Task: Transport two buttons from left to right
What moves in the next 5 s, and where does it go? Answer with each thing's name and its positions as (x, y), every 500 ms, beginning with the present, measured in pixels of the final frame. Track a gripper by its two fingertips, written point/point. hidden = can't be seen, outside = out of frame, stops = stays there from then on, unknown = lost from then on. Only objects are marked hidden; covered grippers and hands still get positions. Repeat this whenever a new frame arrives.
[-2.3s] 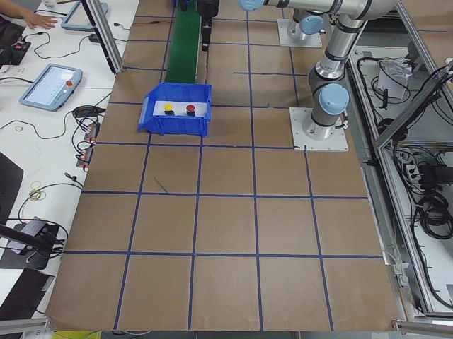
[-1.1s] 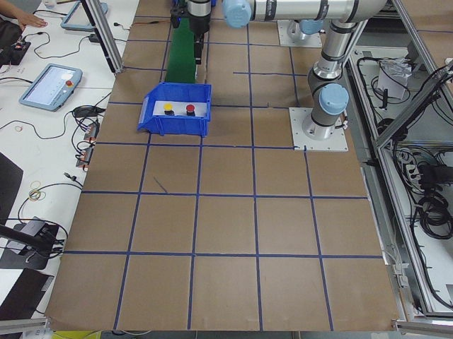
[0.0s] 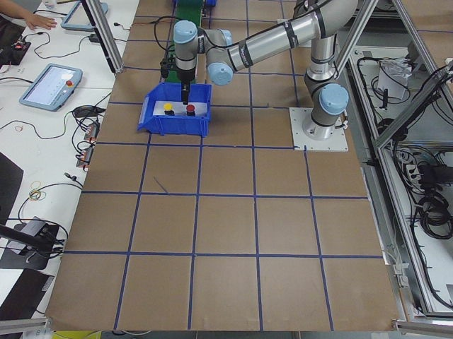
red push button: (190, 110) (190, 110) (190, 110) (190, 110) (190, 110) (190, 110) (188, 103) (185, 91) (184, 81) (185, 71) (184, 67)
robot's left gripper: (186, 105)/(187, 90) (188, 109)/(190, 95) (193, 114)/(194, 100) (194, 116)/(195, 102) (191, 115)/(192, 101) (190, 115)/(191, 102) (182, 108)/(183, 102) (180, 93)/(181, 87) (184, 68)/(184, 61) (183, 64)/(182, 57) (180, 66)/(179, 60)

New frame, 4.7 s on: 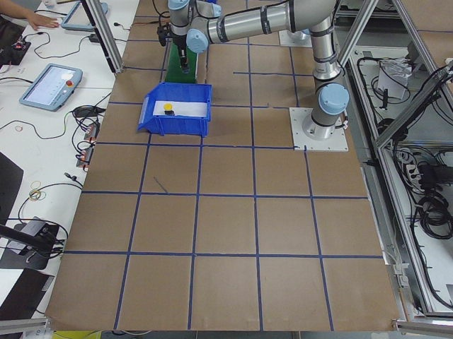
robot's left gripper: (183, 66)/(182, 60) (178, 65)/(177, 59) (178, 68)/(177, 62) (177, 69)/(176, 61) (177, 69)/(175, 55) (165, 75)/(165, 61) (161, 91)/(163, 77) (162, 102)/(165, 88) (166, 109)/(169, 94) (168, 111)/(170, 97) (167, 113)/(169, 98)

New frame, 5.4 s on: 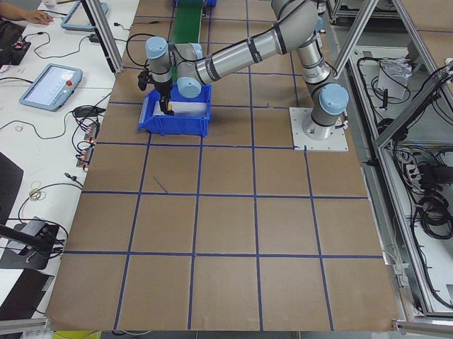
yellow push button: (168, 109) (168, 109) (168, 105) (168, 97) (177, 72) (182, 61) (181, 66) (181, 66) (180, 66) hidden hidden
robot's left gripper: (167, 114)/(169, 100) (166, 114)/(168, 102) (164, 112)/(165, 106) (166, 97)/(166, 90) (176, 65)/(176, 59) (180, 61)/(179, 56) (178, 66)/(178, 61) (177, 68)/(177, 59) (175, 66)/(174, 53) (176, 69)/(178, 56) (181, 76)/(184, 62)
robot's right gripper: outside outside outside outside (188, 3)/outside (186, 4)/outside (189, 2)/outside outside (194, 0)/outside outside (192, 3)/(178, 3)

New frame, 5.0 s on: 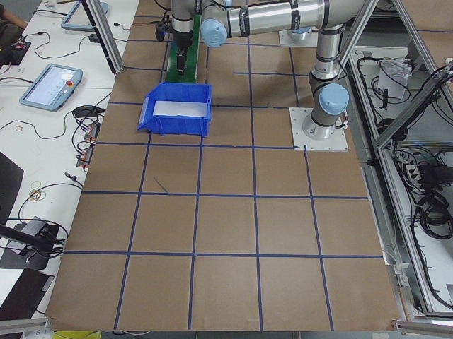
yellow push button: hidden hidden (181, 58) (181, 56) (182, 54) (182, 53) (183, 51) (183, 50) (183, 48) stops
robot's left gripper: (181, 76)/(184, 62) (185, 78)/(187, 65) (196, 75)/(197, 62) (203, 68)/(204, 56) (203, 67)/(207, 55) (199, 65)/(205, 53) (180, 60)/(187, 48) (166, 64)/(174, 51) (156, 63)/(164, 50) (152, 63)/(160, 50) (181, 64)/(187, 50)

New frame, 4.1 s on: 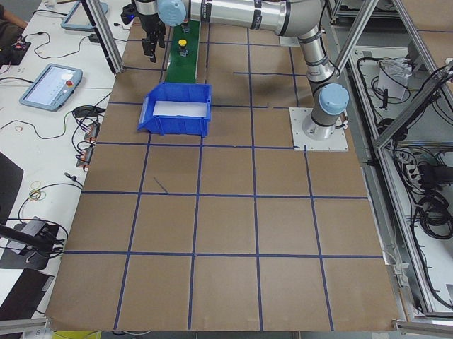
robot's left gripper: (154, 63)/(162, 49) (155, 63)/(163, 50) (187, 66)/(194, 52) (191, 68)/(197, 54) (187, 64)/(194, 51) (187, 65)/(194, 52) (190, 68)/(196, 56) (200, 80)/(206, 67) (200, 76)/(207, 63) (201, 75)/(208, 62) (196, 74)/(202, 60)

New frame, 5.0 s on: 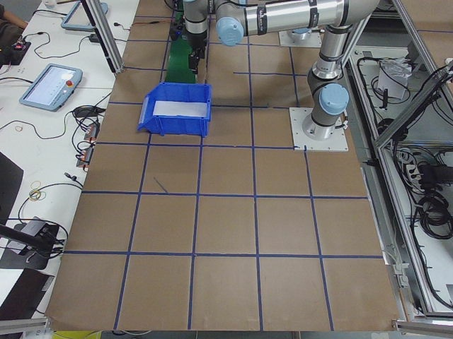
robot's left gripper: (196, 74)/(202, 60) (193, 78)/(197, 61) (194, 80)/(199, 63) (203, 88)/(206, 71) (204, 90)/(208, 73) (206, 90)/(209, 74) (208, 92)/(211, 75) (211, 94)/(213, 77) (213, 96)/(216, 79) (208, 92)/(211, 75) (195, 79)/(199, 62)
robot's right gripper: (192, 12)/(178, 10) (192, 12)/(178, 11) (192, 13)/(179, 11) (189, 12)/(183, 11) outside outside outside outside outside outside outside

